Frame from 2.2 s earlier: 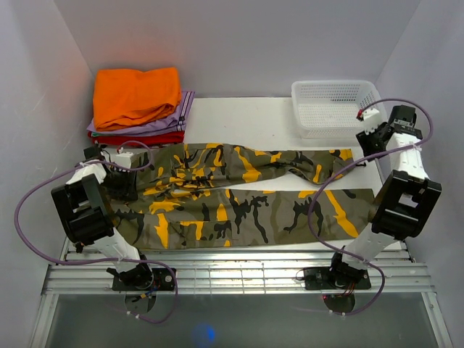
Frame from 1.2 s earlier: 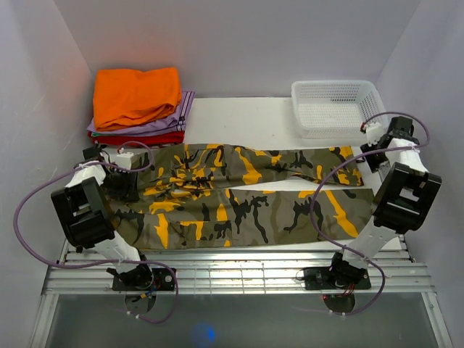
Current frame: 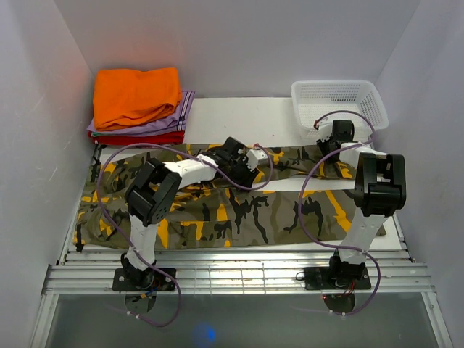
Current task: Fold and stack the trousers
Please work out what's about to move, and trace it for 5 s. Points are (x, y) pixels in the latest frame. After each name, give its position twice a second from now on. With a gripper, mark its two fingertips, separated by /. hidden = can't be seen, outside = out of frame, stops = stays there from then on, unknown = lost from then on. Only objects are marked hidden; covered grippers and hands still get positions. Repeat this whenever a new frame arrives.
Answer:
camouflage trousers: (215, 199) (216, 203) (216, 206) (216, 206) (218, 209) (220, 208) (223, 208) (234, 206) (235, 206) (235, 207) (236, 212)
robot's left gripper: (246, 184)/(250, 191) (254, 215)/(256, 219) (261, 174)/(266, 184) (263, 182)/(266, 187) (259, 198)/(265, 208) (169, 138)/(186, 144) (126, 200)/(141, 200) (125, 207)/(139, 207) (116, 175)/(129, 176) (121, 187)/(132, 186) (114, 175)/(124, 181)
robot's right gripper: (330, 159)/(336, 156) (340, 158)/(346, 155) (338, 163)/(343, 160) (343, 164)/(348, 161) (347, 166)/(353, 162) (350, 178)/(368, 162) (347, 239)/(355, 231) (362, 228)/(372, 219) (340, 165)/(349, 158) (344, 178)/(351, 172) (349, 195)/(358, 183)

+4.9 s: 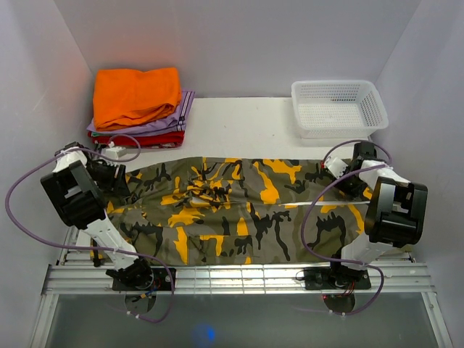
camouflage trousers: (236, 212) (236, 212) (236, 212) (236, 212) (236, 212) (237, 212) (238, 210) (238, 210) (238, 210) (238, 207) (232, 221)
robot's left gripper: (121, 190)/(130, 193) (104, 144)/(114, 157) (123, 175)/(126, 181) (126, 180)/(127, 182) (126, 183)/(127, 183) (123, 171)/(123, 171) (124, 169)/(124, 169) (124, 171)/(124, 171) (124, 171)/(124, 171) (115, 152)/(115, 152) (92, 195)/(92, 195)
robot's right gripper: (352, 197)/(358, 189) (352, 163)/(362, 144) (350, 156)/(359, 138) (345, 166)/(351, 148) (346, 168)/(346, 166) (359, 154)/(359, 154) (354, 163)/(363, 148) (352, 165)/(361, 151) (352, 169)/(352, 169) (373, 148)/(373, 148) (384, 216)/(384, 216)

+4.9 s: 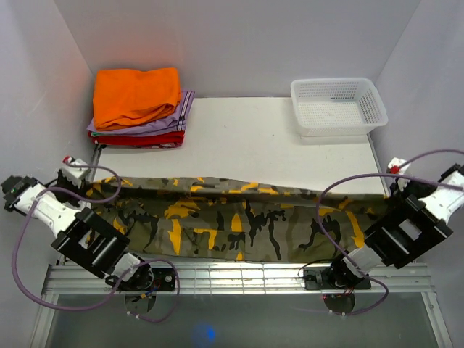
camouflage trousers: (232, 220) (231, 223) (232, 223) (233, 217) (232, 203) (231, 194) stops
robot's left gripper: (91, 183)/(91, 183) (78, 216)/(96, 229) (108, 204)/(122, 218) (120, 213)/(127, 214) (102, 179)/(118, 186) (110, 183)/(125, 191) (114, 186)/(130, 192) (114, 188)/(130, 193) (111, 188)/(128, 194) (88, 195)/(107, 196) (82, 201)/(101, 201)
robot's right gripper: (386, 200)/(386, 200) (387, 239)/(403, 223) (356, 229)/(361, 214) (349, 210)/(356, 200) (352, 185)/(361, 168) (366, 177)/(379, 170) (351, 189)/(364, 188) (359, 184)/(359, 184) (366, 182)/(375, 180) (372, 185)/(384, 183) (359, 202)/(371, 201)

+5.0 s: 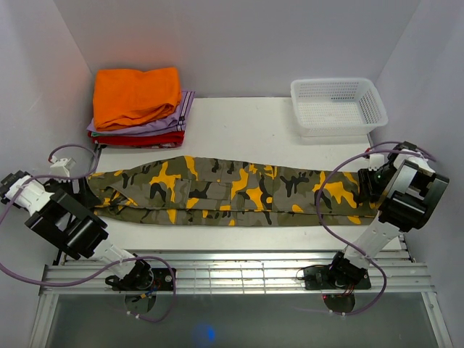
camouflage trousers: (232, 194) (232, 194) (232, 194) (232, 194) (232, 194) (232, 194) (233, 194) (237, 192) (239, 192) (242, 192) (241, 198)
robot's left gripper: (82, 202)/(100, 201) (79, 203)/(98, 203) (80, 203)/(98, 202) (67, 206)/(85, 203) (74, 206)/(87, 200) (87, 208)/(97, 201) (93, 204)/(96, 201) (94, 201)/(95, 199) (83, 184)/(85, 182) (82, 177)/(83, 176) (94, 207)/(96, 206)
robot's right gripper: (359, 202)/(371, 201) (369, 201)/(380, 201) (368, 207)/(370, 207) (373, 198)/(373, 198) (374, 197)/(374, 197) (376, 196)/(376, 196) (377, 196)/(377, 196) (383, 188)/(383, 188) (390, 174)/(390, 174) (402, 167)/(402, 167) (400, 203)/(400, 203)

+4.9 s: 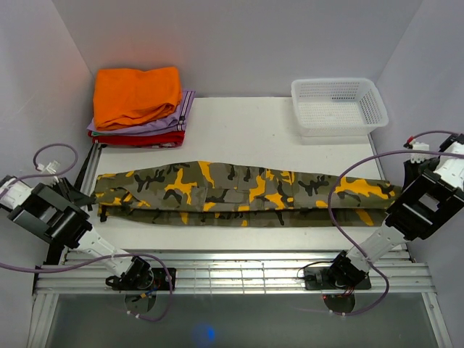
robot's left gripper: (91, 201)/(93, 199) (94, 218)/(96, 217) (86, 208)/(88, 206) (85, 206)/(87, 205) (75, 206)/(88, 204) (121, 189)/(131, 199) (123, 189)/(136, 191) (113, 186)/(121, 177) (108, 189)/(116, 179) (101, 211)/(107, 195) (103, 216)/(110, 200)
robot's right gripper: (403, 196)/(403, 196) (392, 221)/(392, 221) (392, 204)/(392, 204) (392, 220)/(392, 220) (386, 213)/(401, 210) (291, 184)/(293, 179) (209, 203)/(209, 197) (192, 223)/(192, 215) (187, 227)/(186, 219) (187, 219)/(187, 219) (185, 214)/(185, 214)

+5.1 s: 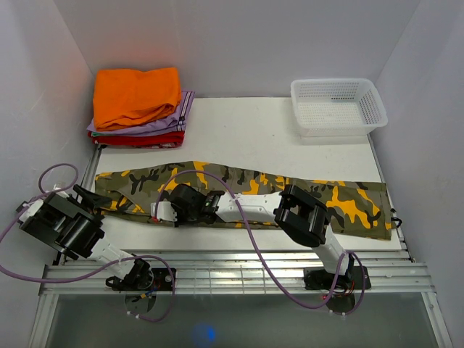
robot's left gripper: (103, 215)/(110, 199) (103, 215)/(109, 198) (99, 217)/(105, 199) (104, 214)/(109, 196) (103, 213)/(108, 195) (105, 213)/(108, 195) (106, 209)/(109, 192) (106, 210)/(107, 191) (105, 210)/(107, 192) (70, 192)/(87, 183) (98, 186)/(109, 182)
robot's right gripper: (185, 214)/(185, 214) (185, 215)/(185, 215) (184, 213)/(184, 213) (184, 211)/(184, 211) (184, 211)/(184, 211) (183, 214)/(183, 214) (183, 215)/(183, 215) (182, 220)/(182, 220) (185, 224)/(185, 224) (188, 223)/(188, 223) (199, 211)/(200, 195)

